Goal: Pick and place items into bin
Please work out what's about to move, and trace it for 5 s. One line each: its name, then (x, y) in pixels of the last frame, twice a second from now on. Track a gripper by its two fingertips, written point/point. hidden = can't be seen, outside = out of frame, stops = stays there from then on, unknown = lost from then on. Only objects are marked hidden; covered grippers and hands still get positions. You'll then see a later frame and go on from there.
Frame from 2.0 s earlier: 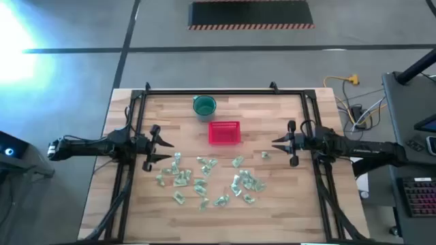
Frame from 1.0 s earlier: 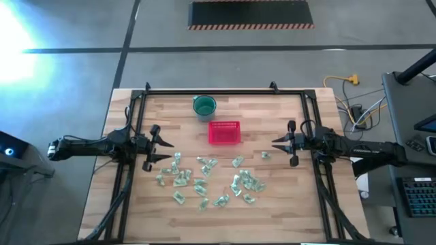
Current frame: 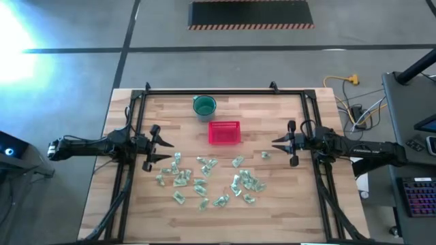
robot's left gripper: (174, 148)/(173, 156) (174, 148)/(173, 156) (174, 148)/(173, 156) (174, 147)/(172, 155) (167, 139)/(166, 148) (164, 131)/(165, 140) (170, 123)/(173, 132) (179, 124)/(182, 131) (189, 141)/(189, 148) stops
robot's right gripper: (272, 145)/(271, 143) (272, 146)/(271, 143) (272, 144)/(271, 142) (274, 139)/(274, 138) (274, 140)/(273, 137) (283, 140)/(283, 137) (268, 136)/(268, 133) (268, 119)/(269, 117) (265, 143)/(265, 140) (272, 147)/(272, 144) (268, 153)/(269, 148)

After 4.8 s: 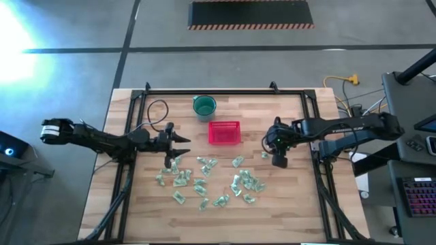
green wrapped candy: (265, 155) (265, 155) hidden hidden hidden (262, 158) (257, 157) (245, 143) (236, 135) (231, 130) (227, 136)
robot's right gripper: (270, 153)/(270, 149) (268, 153)/(270, 146) (265, 156)/(267, 150) (268, 159)/(269, 153) (267, 159)/(268, 155) (266, 159)/(266, 159) (259, 159)/(259, 159) (249, 144)/(249, 144) (235, 132)/(235, 132) (232, 132)/(233, 131) (231, 138)/(232, 132)

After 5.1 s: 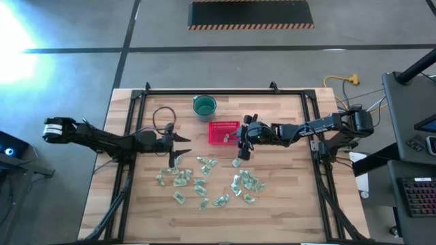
green wrapped candy: (202, 161) (202, 161) (202, 161) (202, 161) (203, 159) (208, 147) (218, 133) (223, 132) (223, 139) stops
robot's left gripper: (191, 141)/(192, 149) (194, 141)/(194, 149) (201, 151)/(200, 158) (203, 156)/(202, 163) (203, 159)/(203, 159) (207, 149)/(207, 150) (216, 132)/(216, 133) (223, 128)/(223, 129) (221, 128)/(223, 134) (212, 144)/(213, 151) (210, 144)/(210, 151)
robot's right gripper: (231, 141)/(232, 135) (233, 146)/(233, 141) (238, 146)/(238, 142) (243, 145)/(243, 142) (243, 145)/(243, 142) (244, 145)/(244, 142) (244, 145)/(244, 143) (245, 146)/(245, 144) (246, 155)/(246, 153) (246, 163)/(246, 161) (241, 167)/(239, 162)

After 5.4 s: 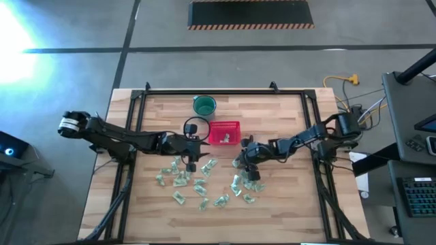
green wrapped candy: (238, 161) (237, 163) (236, 162) (233, 143) (232, 126) (223, 127) (225, 130) stops
robot's left gripper: (209, 144)/(209, 151) (209, 144)/(209, 151) (209, 144)/(210, 151) (209, 144)/(210, 151) (209, 144)/(210, 151) (209, 144)/(210, 151) (200, 148)/(200, 154) (183, 152)/(184, 158) (176, 152)/(179, 157) (178, 156)/(182, 160) (184, 157)/(185, 161)
robot's right gripper: (237, 167)/(236, 161) (238, 166)/(237, 161) (237, 164)/(237, 164) (234, 143)/(234, 143) (233, 127)/(233, 127) (224, 129)/(224, 128) (228, 131)/(229, 127) (230, 143)/(230, 140) stops

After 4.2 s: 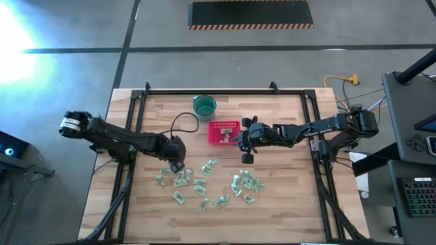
robot's left gripper: (175, 153)/(179, 158) (178, 156)/(182, 161) (186, 158)/(186, 160) (198, 157)/(199, 158) (213, 135)/(213, 135) (220, 128)/(220, 129) (219, 126)/(220, 130) (218, 130)/(219, 136) stops
robot's right gripper: (231, 144)/(231, 141) (232, 145)/(232, 142) (232, 145)/(232, 142) (232, 144)/(232, 142) (232, 145)/(232, 142) (233, 145)/(233, 143) (237, 148)/(237, 146) (255, 170)/(255, 169) (256, 180)/(256, 178) stops

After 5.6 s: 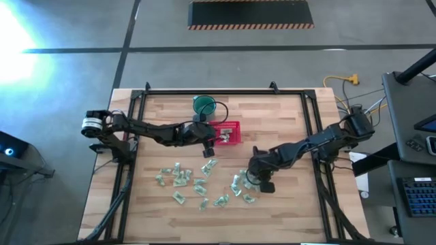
green wrapped candy: (253, 182) (249, 156) (236, 131) (231, 130) stops
green wrapped candy: (212, 163) (212, 163) (212, 163) (212, 163) (212, 163) (212, 163) (212, 163) (212, 163) (214, 163) (216, 154) (218, 146)
robot's left gripper: (218, 130)/(220, 136) (217, 133)/(219, 139) (215, 132)/(217, 138) (209, 132)/(210, 138) (206, 140)/(206, 146) (206, 153)/(207, 158) (209, 157)/(209, 162) (209, 159)/(209, 164) (210, 161)/(210, 167) (209, 165)/(209, 165) (207, 160)/(207, 161)
robot's right gripper: (256, 179)/(256, 179) (251, 154)/(251, 154) (241, 131)/(241, 131) (233, 128)/(233, 128) (233, 133)/(234, 129) (237, 143)/(237, 139) (240, 141)/(240, 138) stops

